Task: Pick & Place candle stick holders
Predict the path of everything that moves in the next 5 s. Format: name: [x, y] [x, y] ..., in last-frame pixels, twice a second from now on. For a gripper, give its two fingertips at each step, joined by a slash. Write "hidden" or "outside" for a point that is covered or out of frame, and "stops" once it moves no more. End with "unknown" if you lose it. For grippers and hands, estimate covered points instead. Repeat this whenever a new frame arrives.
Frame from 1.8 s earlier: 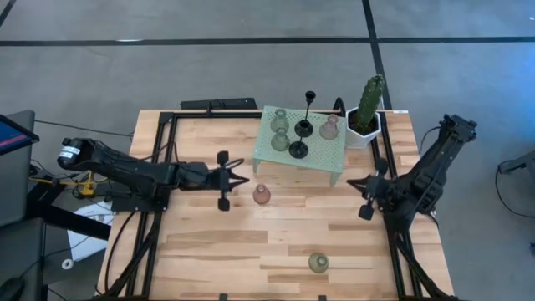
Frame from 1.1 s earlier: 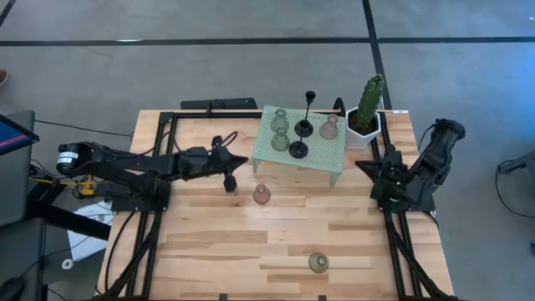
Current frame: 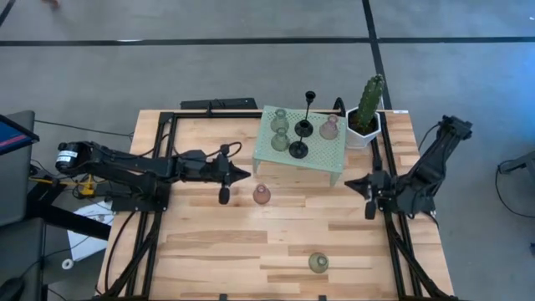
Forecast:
pink glass candle holder: [262, 194] [262, 194] [262, 194] [262, 194] [263, 196] [267, 198] [269, 200] stops
robot's left gripper: [250, 175]/[250, 176] [244, 190]/[244, 190] [244, 193]/[244, 193] [252, 186]/[252, 186] [256, 190]/[256, 190] [263, 193]/[263, 193] [264, 196]/[264, 196] [250, 201]/[250, 201] [245, 202]/[245, 202] [244, 207]/[244, 207] [244, 209]/[244, 209]
robot's right gripper: [345, 183]/[345, 183] [341, 183]/[341, 183] [341, 184]/[341, 184] [341, 185]/[341, 185] [337, 194]/[337, 194] [323, 201]/[323, 201] [303, 207]/[303, 207] [289, 205]/[289, 205] [281, 203]/[281, 203] [278, 210]/[278, 208] [271, 209]/[276, 197]

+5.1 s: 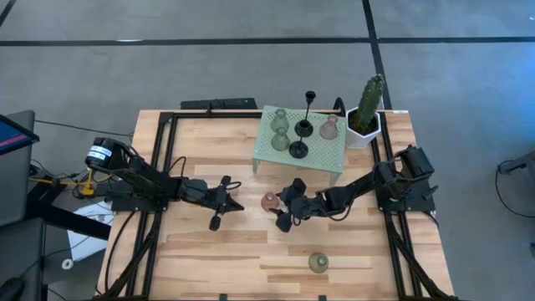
pink glass candle holder: [270, 201] [270, 201] [273, 201] [277, 200] [281, 199] [296, 184] [319, 160] [322, 150] stops
robot's right gripper: [269, 208]/[275, 195] [264, 204]/[270, 191] [257, 206]/[263, 193] [259, 203]/[262, 197] [265, 202]/[268, 196] [288, 183]/[291, 176] [309, 157]/[313, 151] [313, 144]/[319, 139] [315, 144]/[320, 139] [313, 146]/[323, 137] [315, 144]/[325, 134]

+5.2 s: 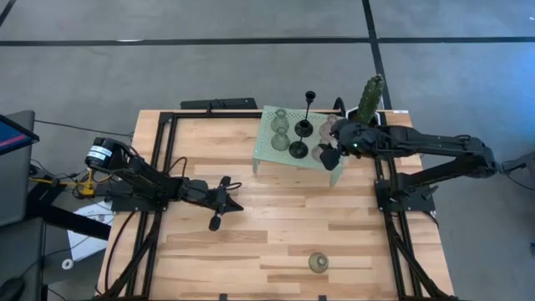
robot's right gripper: [319, 145]/[329, 135] [324, 152]/[332, 140] [336, 168]/[336, 166] [333, 201]/[333, 201] [332, 217]/[332, 217] [340, 233]/[340, 233] [336, 227]/[336, 227] [336, 230]/[336, 230] [336, 249]/[336, 249] [334, 263]/[334, 263] [332, 270]/[330, 261]

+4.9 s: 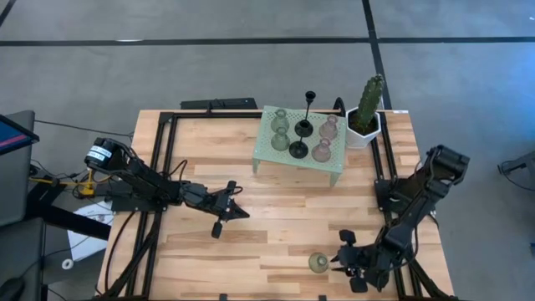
green glass candle holder: [318, 263] [318, 263] [318, 263] [318, 265] [317, 267] [314, 263] [308, 252] [296, 226] [289, 213] [285, 209] [284, 216]
robot's right gripper: [332, 269]/[331, 263] [327, 270]/[325, 251] [320, 273]/[318, 255] [316, 276]/[314, 260] [313, 269]/[312, 262] [311, 266]/[311, 259] [303, 256]/[303, 249] [292, 232]/[292, 225] [282, 203]/[283, 197] [279, 205]/[279, 198] [281, 218]/[280, 211]

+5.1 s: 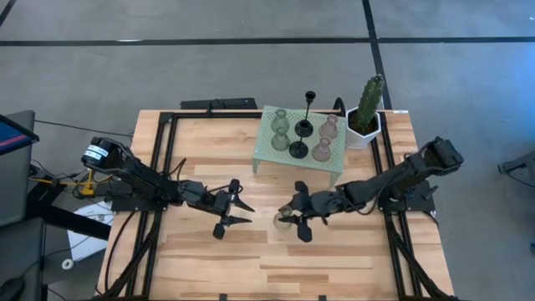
green glass candle holder: [283, 218] [273, 220] [273, 219] [273, 219] [273, 214] [275, 214] [271, 216] stops
robot's left gripper: [255, 213]/[252, 222] [256, 204]/[256, 208] [264, 205]/[264, 206] [262, 208]/[262, 209] [259, 207]/[259, 207] [251, 210]/[251, 210] [247, 214]/[247, 215] [247, 215]/[247, 215] [247, 215]/[247, 215] [253, 215]/[253, 218] [265, 209]/[264, 221]
robot's right gripper: [279, 219]/[279, 212] [267, 222]/[267, 215] [266, 221]/[266, 214] [266, 221]/[266, 214] [266, 214]/[267, 208] [268, 213]/[269, 207] [261, 217]/[262, 211] [262, 224]/[263, 211] [273, 219]/[273, 204] [295, 220]/[295, 209] [306, 216]/[306, 215]

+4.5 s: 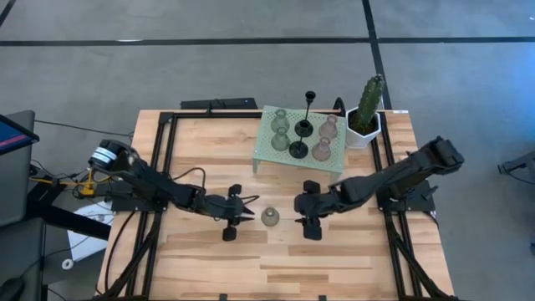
green glass candle holder: [270, 217] [270, 217] [270, 217] [270, 217] [269, 217] [264, 210] [263, 182] [262, 154] [264, 147] stops
robot's left gripper: [253, 215]/[253, 218] [265, 209]/[264, 221] [276, 209]/[274, 225] [278, 212]/[277, 223] [278, 213]/[277, 220] [270, 206]/[270, 214] [263, 173]/[264, 181] [267, 142]/[269, 149] [273, 141]/[276, 147] [273, 137]/[276, 143] [273, 136]/[276, 143]
robot's right gripper: [295, 220]/[295, 209] [306, 216]/[306, 215] [307, 217]/[307, 217] [307, 214]/[307, 214] [307, 213]/[307, 213] [309, 212]/[309, 212] [310, 216]/[310, 216] stops

